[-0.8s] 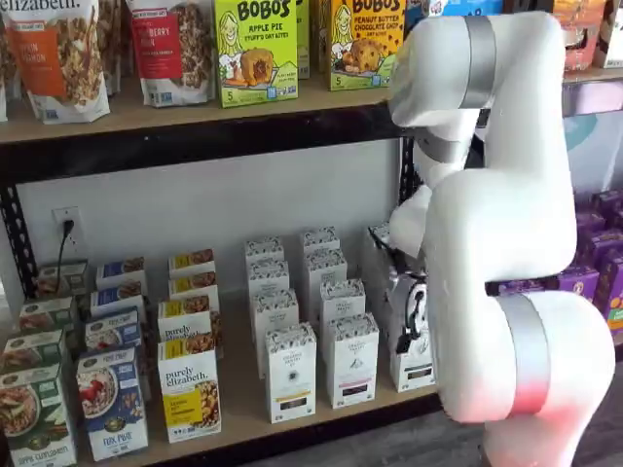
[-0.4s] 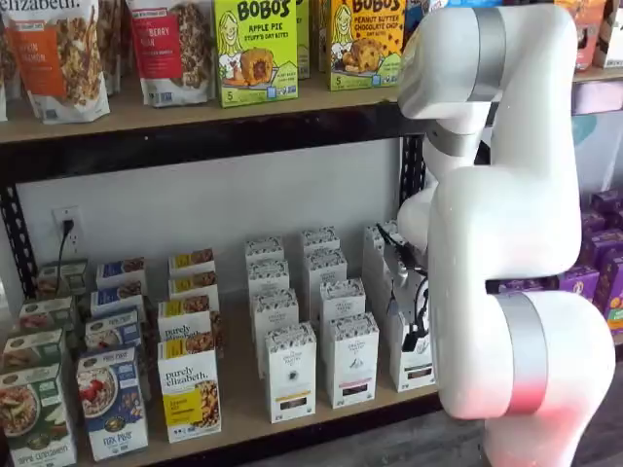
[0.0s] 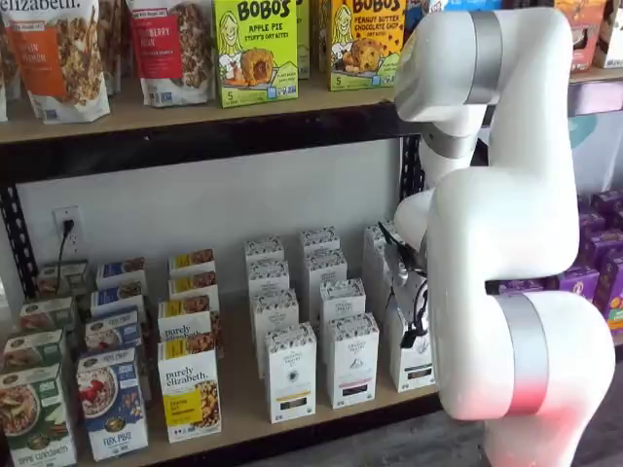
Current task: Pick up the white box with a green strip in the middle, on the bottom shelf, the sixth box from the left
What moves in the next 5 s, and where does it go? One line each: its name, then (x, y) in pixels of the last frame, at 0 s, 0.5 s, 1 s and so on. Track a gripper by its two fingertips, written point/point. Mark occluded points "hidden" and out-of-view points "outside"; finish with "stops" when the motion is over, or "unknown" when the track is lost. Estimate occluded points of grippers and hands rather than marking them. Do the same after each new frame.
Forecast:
gripper: (404, 346)/(391, 312) (407, 334)/(394, 301) (413, 330)/(399, 298) (414, 329)/(400, 299) (413, 333)/(399, 304) (413, 336)/(399, 308) (412, 340)/(398, 314) (410, 338)/(397, 314) (409, 335)/(397, 314) (409, 333)/(399, 315) (410, 336)/(401, 321)

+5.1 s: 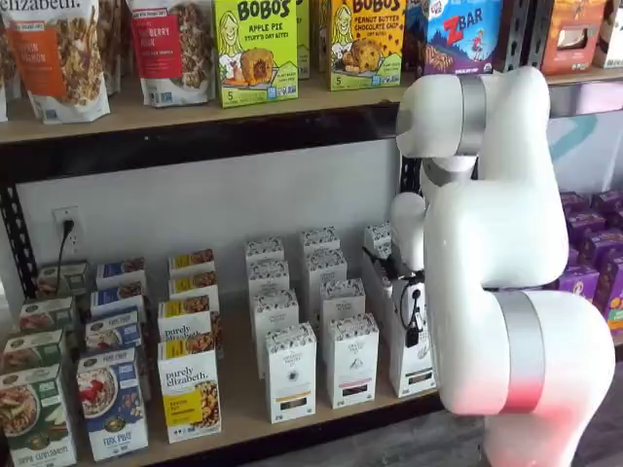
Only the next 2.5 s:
white box with green strip: (415, 351) (414, 358) (415, 366) (413, 362) (413, 350) (415, 337)
gripper: (410, 338)/(401, 322) (409, 346)/(400, 329) (411, 353)/(401, 334) (410, 347)/(400, 327) (410, 335)/(399, 314) (412, 321)/(401, 300)

